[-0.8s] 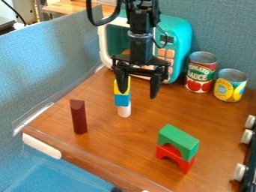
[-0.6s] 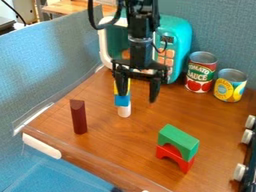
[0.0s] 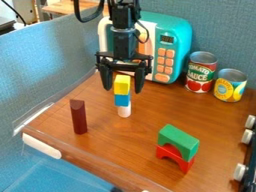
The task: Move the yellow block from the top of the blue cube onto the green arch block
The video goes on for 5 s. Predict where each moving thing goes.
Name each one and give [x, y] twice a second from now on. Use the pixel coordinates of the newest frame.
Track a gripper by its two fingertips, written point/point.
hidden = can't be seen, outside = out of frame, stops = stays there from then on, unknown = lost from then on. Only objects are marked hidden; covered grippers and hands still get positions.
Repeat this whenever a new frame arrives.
yellow block: [122, 85] [122, 85] [122, 85] [127, 85] [145, 92] [166, 107] [187, 121] [187, 127] [187, 132] [183, 133] [183, 133]
black robot gripper: [108, 89]/[138, 93] [110, 86]/[137, 89] [111, 84]/[135, 87] [116, 84]/[134, 87] [133, 89]/[152, 95] [153, 103]/[173, 111] [174, 117]/[194, 127] [174, 122]/[194, 133] [174, 127]/[194, 138] [169, 128]/[189, 139] [170, 129]/[190, 139]

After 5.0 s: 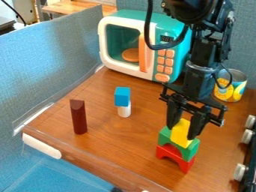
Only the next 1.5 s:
black robot gripper: [170, 129]/[190, 139] [173, 130]/[194, 141] [165, 127]/[194, 140] [147, 109]/[180, 117]

